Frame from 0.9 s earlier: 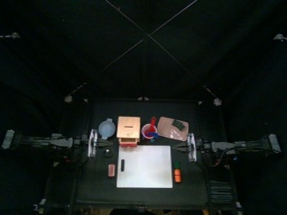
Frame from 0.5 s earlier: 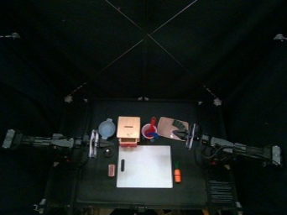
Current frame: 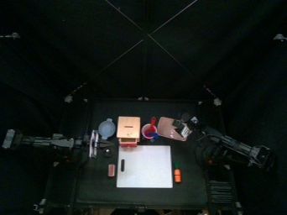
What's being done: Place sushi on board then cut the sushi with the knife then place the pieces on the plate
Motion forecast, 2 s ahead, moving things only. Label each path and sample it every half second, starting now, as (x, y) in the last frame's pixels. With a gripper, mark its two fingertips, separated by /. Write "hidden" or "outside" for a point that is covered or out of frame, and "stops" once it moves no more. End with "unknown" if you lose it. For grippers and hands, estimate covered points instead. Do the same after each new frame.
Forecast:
dark green sushi roll: (178, 125) (178, 125) (179, 125) (179, 137) (169, 149)
right gripper: (177, 120)/(173, 128) (178, 121)/(175, 128) (180, 121)/(176, 127) (179, 134)/(177, 140) (169, 146)/(169, 152)

